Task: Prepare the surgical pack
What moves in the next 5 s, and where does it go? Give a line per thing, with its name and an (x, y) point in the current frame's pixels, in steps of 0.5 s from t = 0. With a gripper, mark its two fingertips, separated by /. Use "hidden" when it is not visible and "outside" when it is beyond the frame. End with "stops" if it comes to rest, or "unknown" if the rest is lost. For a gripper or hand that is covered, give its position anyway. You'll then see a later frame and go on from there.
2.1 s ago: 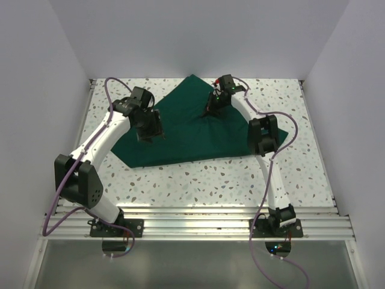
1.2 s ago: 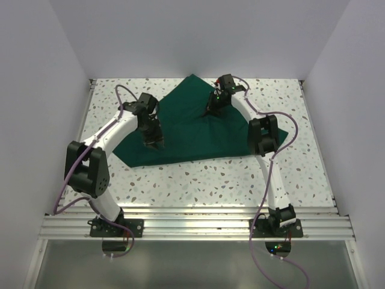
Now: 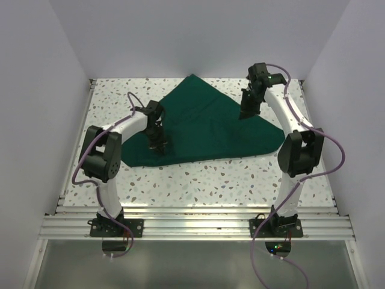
left gripper: (161, 155)/(165, 154) (162, 154)/(165, 153) (162, 154)/(166, 153) (162, 154)/(166, 153) (162, 154)/(165, 152) (162, 154)/(165, 152) (158, 150)/(161, 149) (150, 164)/(154, 163) (150, 161)/(154, 160) (148, 158)/(152, 157) (143, 161)/(147, 160)
right gripper: (239, 119)/(242, 119) (236, 141)/(239, 142) (234, 142)/(237, 143) (236, 143)/(239, 144) (251, 142)/(254, 144) (259, 143)/(263, 145) (265, 144)/(269, 145) (256, 141)/(260, 143) (253, 143)/(257, 145) stops

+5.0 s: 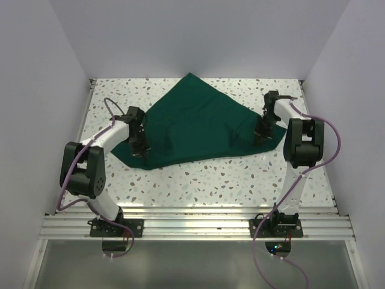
green surgical drape: (194, 128) (193, 128) (193, 128) (193, 128) (193, 128) (193, 128) (192, 128) (189, 128) (184, 127) (179, 128) (176, 128)
left gripper: (143, 160)/(147, 159) (142, 168)/(146, 167) (135, 150)/(145, 147) (124, 148)/(138, 142) (111, 153)/(126, 143) (107, 155)/(119, 143) (108, 153)/(117, 142) (114, 146)/(117, 143) (119, 145)/(121, 141) (122, 143)/(124, 139) (124, 136)/(126, 132)
right gripper: (254, 143)/(257, 145) (254, 144)/(258, 146) (267, 127)/(279, 136) (275, 124)/(286, 133) (279, 126)/(285, 132) (274, 124)/(278, 129) (267, 122)/(270, 125) (250, 116)/(253, 118) (212, 111)/(215, 113) (179, 116)/(182, 117) (169, 125)/(175, 127)

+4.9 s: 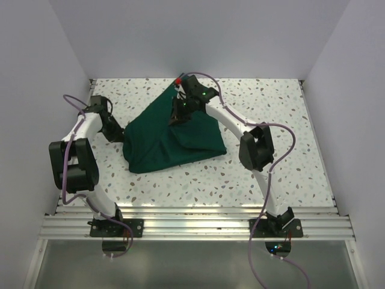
green surgical drape: (176, 128) (177, 126) (187, 122) (189, 121) (192, 121) (196, 118) (201, 117) (201, 116) (201, 116) (201, 117) (202, 124)
left gripper: (123, 141)/(125, 138) (126, 122)/(128, 119) (159, 106)/(162, 104) (188, 107)/(191, 105) (204, 113)/(207, 111) (212, 119)/(215, 117) (213, 121)/(217, 118) (181, 107)/(190, 104) (154, 122)/(158, 121) (164, 135)/(168, 133) (171, 151)/(175, 149)
right gripper: (168, 124)/(171, 126) (171, 128)/(183, 131) (220, 121)/(226, 124) (223, 137)/(226, 138) (221, 140)/(224, 141) (220, 142)/(223, 143) (221, 141)/(224, 142) (227, 130)/(230, 132) (226, 129)/(229, 131) (224, 133)/(227, 135) (229, 137)/(232, 138)

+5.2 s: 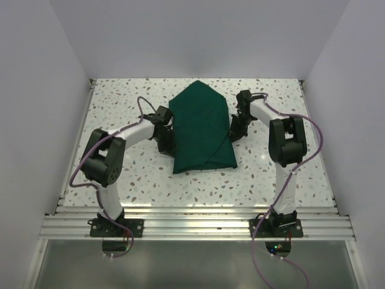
left gripper: (172, 157)/(176, 155) (180, 140)/(184, 138) (188, 126)/(191, 124) (186, 129)/(189, 127) (180, 126)/(182, 124) (173, 121)/(176, 119) (175, 115)/(177, 113) (171, 110)/(174, 107) (166, 99)/(170, 95) (167, 96)/(173, 91) (172, 100)/(178, 95)
right gripper: (229, 140)/(232, 142) (216, 130)/(219, 132) (205, 121)/(208, 123) (207, 124)/(210, 126) (211, 124)/(214, 126) (215, 118)/(217, 120) (214, 109)/(216, 111) (215, 105)/(217, 107) (220, 99)/(225, 104) (221, 94)/(229, 102) (220, 95)/(226, 101)

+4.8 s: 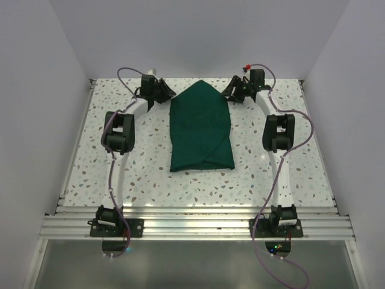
green surgical drape: (201, 129) (201, 129) (201, 129) (201, 131) (201, 130) (201, 138) (202, 143) (201, 151) (197, 159) stops
left gripper: (170, 99)/(176, 94) (175, 102)/(179, 97) (177, 102)/(180, 100) (177, 101)/(180, 98) (175, 98)/(177, 95) (174, 110)/(177, 108) (177, 127)/(179, 125) (173, 143)/(175, 141) (167, 151)/(170, 149) (175, 134)/(182, 130) (195, 126)/(203, 126)
right gripper: (221, 94)/(228, 101) (219, 97)/(224, 102) (218, 99)/(221, 102) (217, 100)/(219, 102) (216, 98)/(218, 100) (221, 113)/(224, 115) (224, 118)/(226, 120) (227, 132)/(229, 134) (224, 151)/(229, 153) (223, 160)/(233, 163) (223, 164)/(233, 168)

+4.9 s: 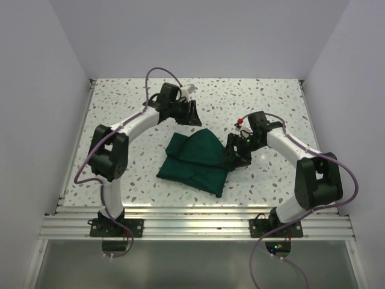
green surgical drape: (196, 162) (196, 163) (196, 162) (196, 162) (196, 163) (197, 164) (197, 164) (197, 164) (192, 160) (181, 157) (182, 162)
left gripper: (194, 125)/(202, 125) (200, 130)/(210, 131) (201, 132)/(208, 132) (196, 132)/(201, 131) (188, 140)/(191, 138) (183, 152)/(186, 150) (181, 161)/(184, 159) (178, 163)/(181, 161) (175, 165)/(178, 163) (179, 169)/(182, 168) (188, 177)/(192, 175)
right gripper: (223, 164)/(233, 168) (223, 166)/(233, 170) (223, 165)/(233, 169) (221, 161)/(234, 167) (222, 162)/(235, 169) (222, 183)/(229, 186) (222, 201)/(225, 202) (219, 198)/(222, 200) (215, 185)/(218, 187) (213, 153)/(216, 155) (213, 145)/(217, 148)

